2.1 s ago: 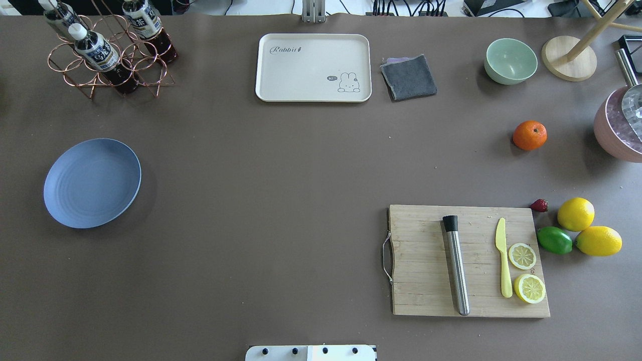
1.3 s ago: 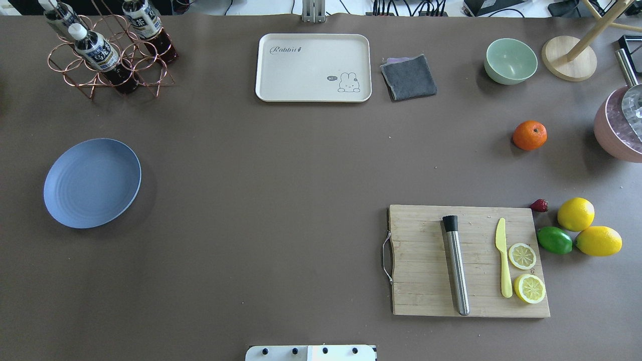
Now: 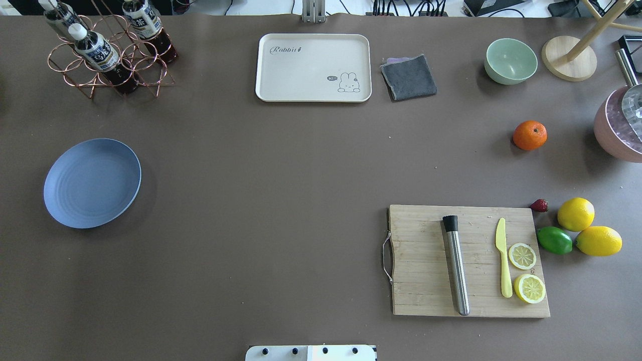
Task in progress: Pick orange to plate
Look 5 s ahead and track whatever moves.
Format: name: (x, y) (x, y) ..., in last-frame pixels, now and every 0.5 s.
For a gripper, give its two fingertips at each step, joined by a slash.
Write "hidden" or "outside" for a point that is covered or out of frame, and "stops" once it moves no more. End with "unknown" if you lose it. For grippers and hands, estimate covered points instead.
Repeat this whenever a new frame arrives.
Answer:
robot's left gripper: outside outside outside outside outside outside outside outside/(5, 146) (28, 160)/(51, 163) (41, 168)/(60, 171) (47, 176)/(61, 180)
robot's right gripper: outside outside outside (594, 104)/(636, 102) (516, 107)/(553, 105) (518, 116)/(553, 114) (515, 113)/(550, 111) (519, 108)/(555, 106) (522, 108)/(558, 107) stops

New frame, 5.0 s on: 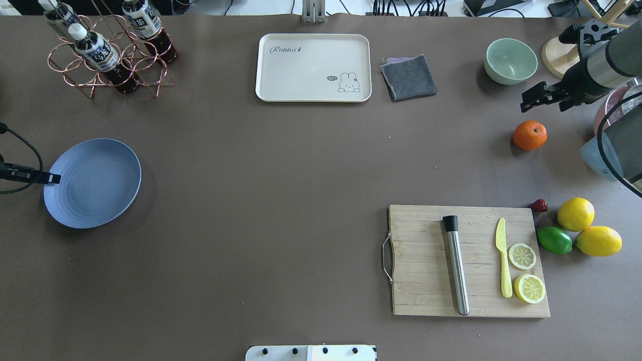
blue plate: (92, 183) (98, 186) (144, 169) (226, 149) (293, 160) (310, 171) stops
robot's left gripper: (47, 176)/(61, 180) (59, 178)/(60, 179) (91, 161)/(92, 160) (187, 147)/(188, 147) (253, 161)/(255, 161) (265, 172)/(268, 172) (191, 149)/(221, 146) (43, 126)/(73, 130) outside outside outside
robot's right gripper: (523, 109)/(560, 108) (523, 109)/(559, 107) (522, 108)/(559, 107) (522, 108)/(559, 107) (521, 108)/(558, 107) (520, 107)/(557, 106) (520, 107)/(557, 106) (524, 107)/(561, 106) (534, 107)/(571, 106) (542, 115)/(577, 113) (527, 127)/(563, 125)

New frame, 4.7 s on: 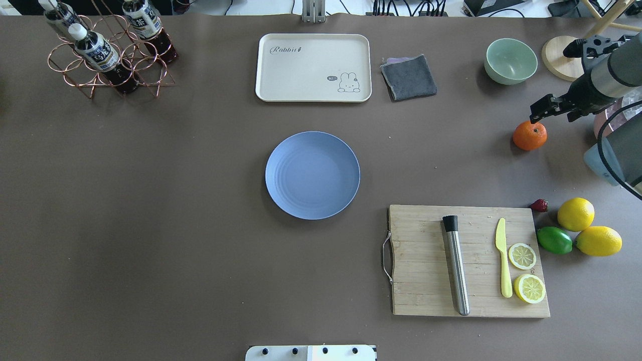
orange: (530, 135) (530, 135) (531, 135) (532, 135) (531, 135) (517, 126) (448, 115) (352, 131) (331, 154) (313, 174) (311, 173)
robot's right gripper: (534, 120)/(569, 118) (525, 130)/(560, 127) (518, 132)/(553, 129) (517, 135)/(552, 132) (515, 136)/(547, 134) (505, 127)/(533, 126) (430, 109)/(459, 114) (335, 125)/(362, 136) (308, 157)/(334, 168) (306, 168)/(332, 178) (301, 167)/(327, 177)

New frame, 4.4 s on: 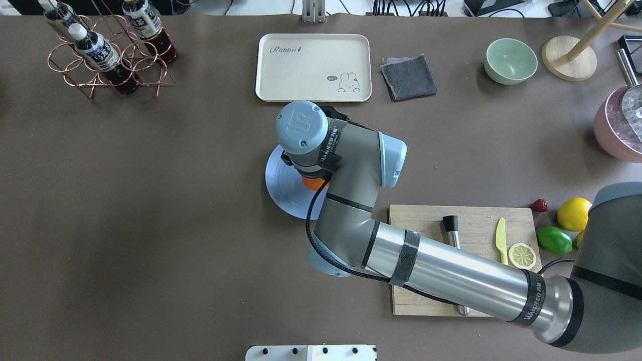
robot's right gripper: (306, 167)/(332, 178) (303, 168)/(329, 178) (304, 138)/(338, 149) (395, 95)/(435, 101) (529, 91)/(572, 89) (640, 115)/outside outside outside outside stops

